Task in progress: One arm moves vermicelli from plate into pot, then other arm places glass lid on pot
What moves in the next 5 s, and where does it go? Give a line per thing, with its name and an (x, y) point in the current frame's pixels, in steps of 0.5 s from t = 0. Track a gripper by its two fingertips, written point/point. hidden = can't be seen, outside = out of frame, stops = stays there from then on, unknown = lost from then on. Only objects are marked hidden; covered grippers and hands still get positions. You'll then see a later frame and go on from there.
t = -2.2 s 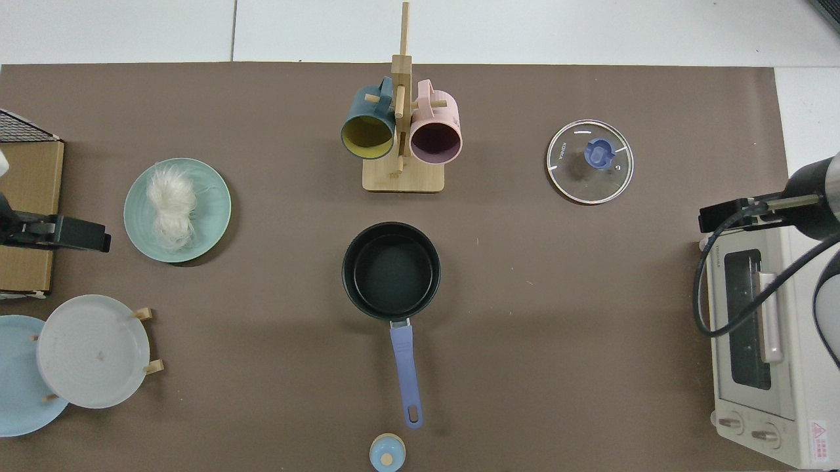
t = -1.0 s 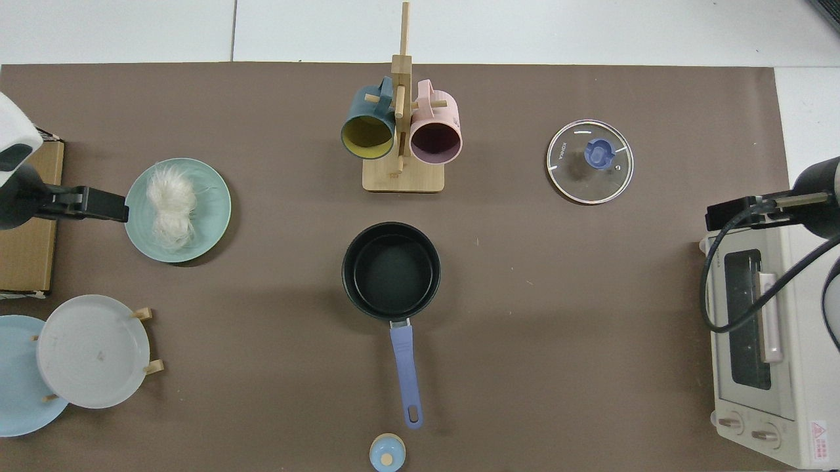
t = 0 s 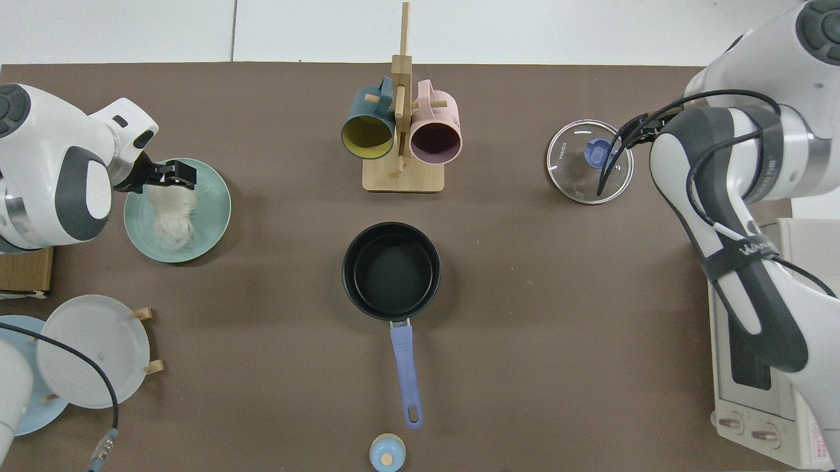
white vermicelli bundle: (172, 206) (173, 209) (180, 200) (284, 222) (381, 276) (399, 292) (399, 286) (398, 276) (398, 274) (398, 274) hidden
glass lid with blue knob: (589, 161) (589, 161) (589, 161) (590, 161) (591, 161) (593, 157) (605, 144) (628, 155) (624, 188) (516, 226) (433, 262)
robot's left gripper: (191, 185)/(143, 189) (199, 203)/(160, 207) (196, 190)/(169, 196) (314, 204)/(286, 213) (394, 258)/(368, 263) (413, 275)/(389, 280) (414, 267)/(379, 272) (382, 234)/(328, 244) (266, 200)/(200, 207) (171, 227)/(99, 222) (127, 225)/(57, 219)
robot's right gripper: (684, 137)/(631, 143) (646, 140)/(600, 146) (624, 144)/(580, 151) (622, 147)/(578, 154) (616, 146)/(586, 151) (614, 144)/(584, 149) (635, 127)/(601, 132) (662, 140)/(624, 145) (670, 171)/(629, 177) (544, 210)/(502, 216) (458, 249)/(418, 253)

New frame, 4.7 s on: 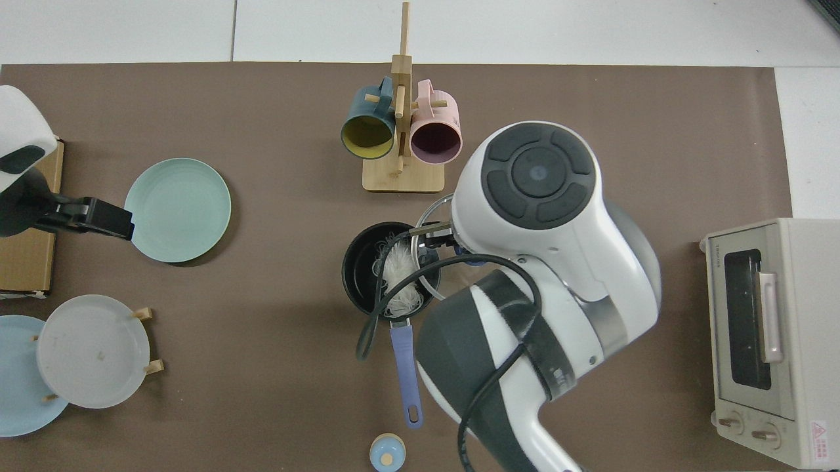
glass lid with blue knob: (466, 249) (408, 271) (389, 275) stops
robot's right gripper: (500, 231)/(458, 237) (435, 256)/(397, 258) (409, 261)/(371, 262) (410, 260)/(373, 261) (412, 264)/(376, 266) (408, 261)/(372, 263) (408, 260)/(373, 262) (409, 259)/(374, 262) (417, 254)/(369, 257) (423, 242)/(368, 243) (514, 206)/(449, 202)

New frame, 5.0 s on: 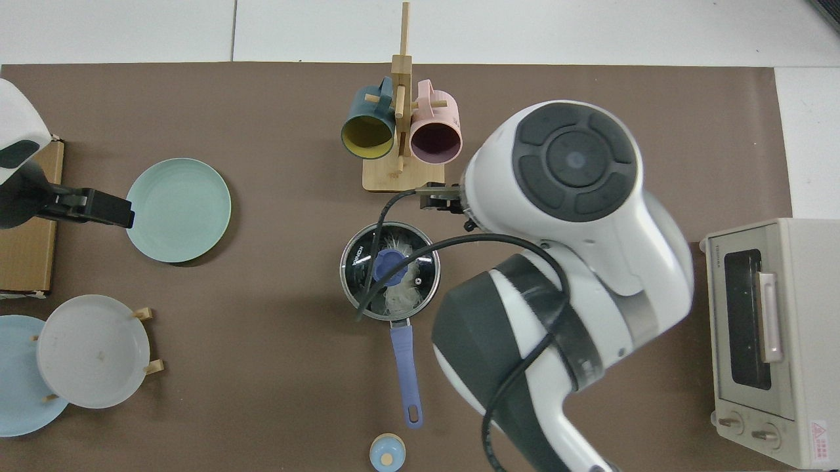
robot's right gripper: (516, 205)/(451, 201) (638, 178)/(568, 176) (711, 168)/(639, 168) (731, 174)/(660, 173) (742, 178)/(672, 175) stops

